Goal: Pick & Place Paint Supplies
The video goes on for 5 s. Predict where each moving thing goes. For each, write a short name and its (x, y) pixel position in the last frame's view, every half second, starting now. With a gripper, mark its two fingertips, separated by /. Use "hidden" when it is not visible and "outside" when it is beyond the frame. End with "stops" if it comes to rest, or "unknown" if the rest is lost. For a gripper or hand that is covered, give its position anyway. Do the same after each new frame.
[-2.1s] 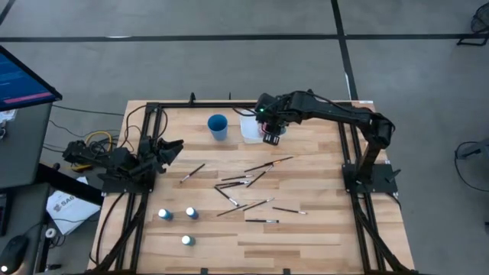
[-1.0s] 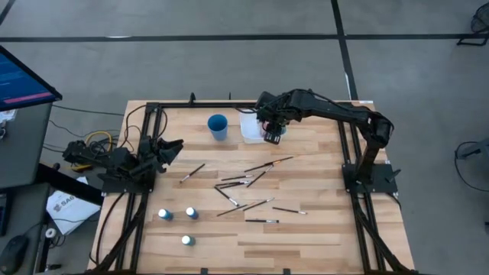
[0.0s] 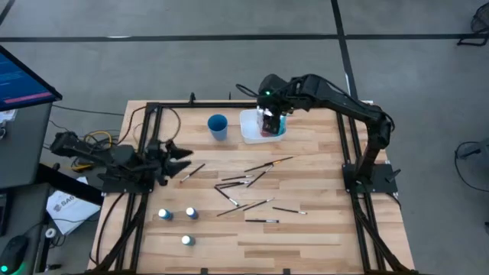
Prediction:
robot's left gripper: (194, 154)/(192, 164) (209, 184)/(206, 194) (202, 193)/(197, 204) (200, 198)/(196, 208) (195, 210)/(190, 222) (196, 210)/(193, 222) (192, 207)/(189, 218) stops
robot's right gripper: (265, 118)/(269, 106) (285, 143)/(287, 128) (336, 138)/(337, 121) (324, 159)/(324, 146) (323, 160)/(321, 150) (318, 161)/(317, 152) (316, 163)/(315, 153) (318, 163)/(317, 155) (315, 184)/(315, 184) (313, 180)/(313, 179) (313, 180)/(313, 179)

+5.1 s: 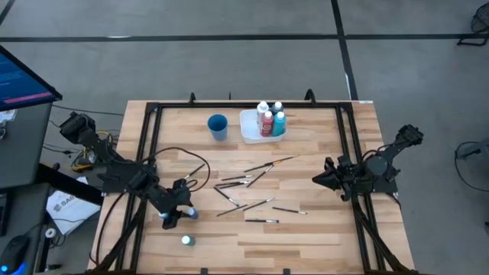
small dark blue paint bottle: (193, 213) (195, 213) (211, 192) (223, 153) (236, 123) (245, 117) (247, 119) stops
robot's left gripper: (192, 207)/(190, 217) (195, 209)/(194, 214) (208, 189)/(209, 194) (219, 150)/(221, 154) (234, 112)/(238, 115) (244, 114)/(247, 116) (245, 111)/(249, 114) (248, 117)/(252, 119) stops

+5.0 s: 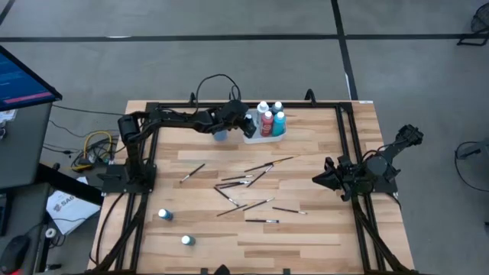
small light blue paint bottle: (166, 215) (166, 215) (166, 215) (166, 215) (166, 215) (166, 215) (166, 215) (166, 215) (167, 215) (174, 211) (205, 176)
robot's left gripper: (248, 116)/(251, 119) (248, 117)/(251, 120) (246, 116)/(253, 122) (237, 124)/(242, 135) (193, 179)/(190, 191) (167, 209)/(164, 219) (164, 206)/(162, 217) (166, 208)/(164, 218) (166, 211)/(165, 219) (172, 209)/(172, 214) (200, 172)/(202, 177)

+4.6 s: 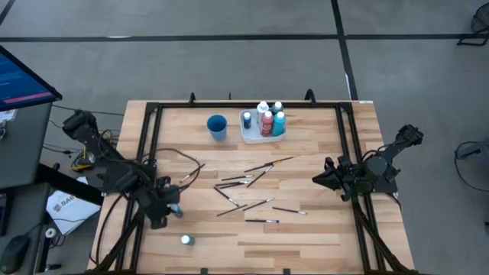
small light blue paint bottle: (176, 210) (212, 167) (242, 128) (251, 123) (250, 127) stops
robot's left gripper: (176, 206)/(176, 211) (208, 163)/(210, 167) (241, 121)/(244, 124) (250, 121)/(253, 124) (249, 123)/(252, 126) (249, 123)/(252, 126) (248, 122)/(253, 126) (249, 120)/(255, 131) (202, 189)/(194, 205) (187, 227)/(180, 243) (189, 233)/(183, 249)

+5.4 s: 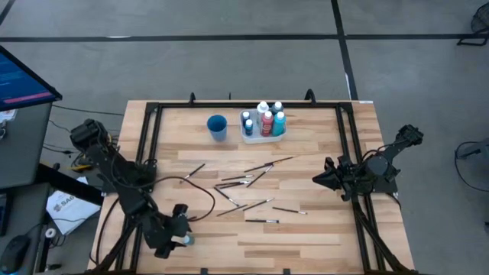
small green paint bottle: (188, 241) (188, 239) (202, 215) (232, 145) (243, 132) (249, 133) hidden hidden hidden hidden hidden
robot's left gripper: (190, 233)/(185, 247) (190, 237)/(188, 243) (204, 207)/(204, 213) (234, 128)/(237, 132) (253, 125)/(257, 129) (253, 129)/(257, 133) (251, 126)/(255, 130) (251, 128)/(255, 131) (251, 129)/(257, 135) (238, 155)/(237, 166) (234, 194)/(229, 204)

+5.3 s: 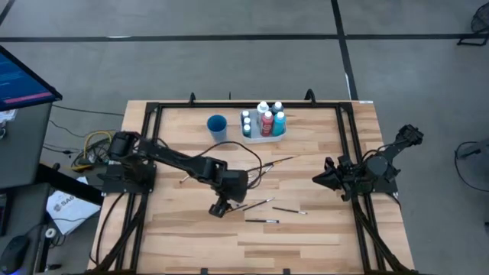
black-handled paintbrush: (227, 197) (227, 197) (227, 197) hidden (223, 199) hidden (210, 112) (213, 115) (216, 119) stops
robot's left gripper: (236, 200)/(232, 210) (238, 195)/(234, 204) (237, 200)/(233, 209) (236, 202)/(234, 206) (235, 203)/(235, 203) (243, 163)/(243, 163) (214, 101)/(214, 101) (212, 106)/(212, 106) (219, 110)/(219, 110) (221, 113)/(221, 113) (220, 114)/(222, 115)

